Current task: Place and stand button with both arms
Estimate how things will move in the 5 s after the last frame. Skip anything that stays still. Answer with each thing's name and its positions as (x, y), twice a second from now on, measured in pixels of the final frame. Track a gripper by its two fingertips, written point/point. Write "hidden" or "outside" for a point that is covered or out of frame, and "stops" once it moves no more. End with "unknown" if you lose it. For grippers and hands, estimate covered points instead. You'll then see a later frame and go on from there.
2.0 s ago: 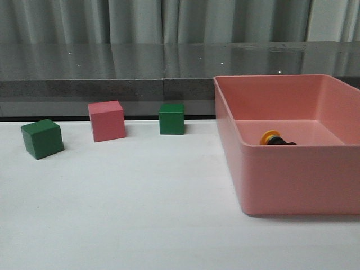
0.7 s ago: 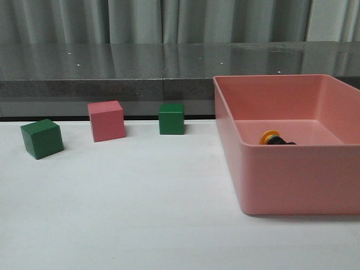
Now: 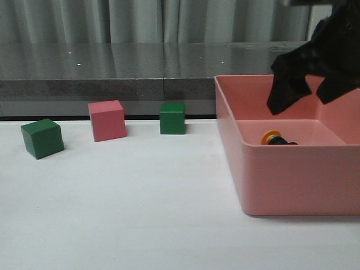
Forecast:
yellow-capped push button: (280, 143) (280, 143) (241, 82) (196, 68) (163, 112) (130, 157) (116, 175) stops
robot's right gripper: (276, 105)/(315, 99) (264, 163)/(293, 155) (252, 91)/(272, 85) (142, 115)/(150, 102) (115, 169)/(120, 153) (111, 172)/(120, 148) (146, 60)/(146, 60) outside outside outside outside

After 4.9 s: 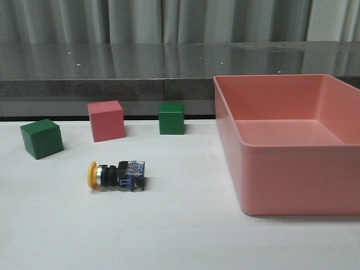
yellow-capped push button: (116, 175) (116, 175) (116, 175) (116, 175) (116, 175) (116, 175) (116, 175) (116, 175) (107, 164) (94, 150) (82, 136)
robot's left gripper: outside outside outside outside (26, 21)/(47, 24) (99, 89)/(103, 92) (106, 101)/(107, 109) (109, 139)/(105, 148) (114, 179)/(109, 186) (116, 185)/(113, 188) (82, 135)/(81, 138)

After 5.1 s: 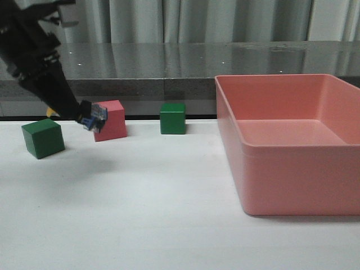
yellow-capped push button: (78, 113) (83, 104) (92, 106) (60, 154) (56, 172) (52, 169) (52, 168) (52, 168) (52, 172) stops
robot's left gripper: (76, 112)/(76, 115) (79, 95)/(77, 105) (88, 96)/(84, 107) (58, 142)/(52, 155) (52, 162)/(46, 175) (49, 159)/(43, 172) (49, 159)/(42, 172) (49, 159)/(42, 172) (51, 154)/(40, 177) (48, 119)/(38, 142) outside

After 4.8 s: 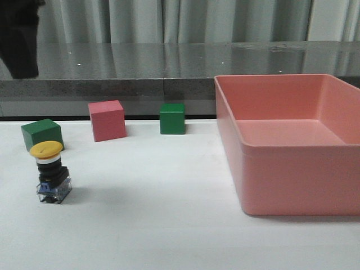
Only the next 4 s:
robot's left gripper: (25, 63)/(23, 78) outside outside stops

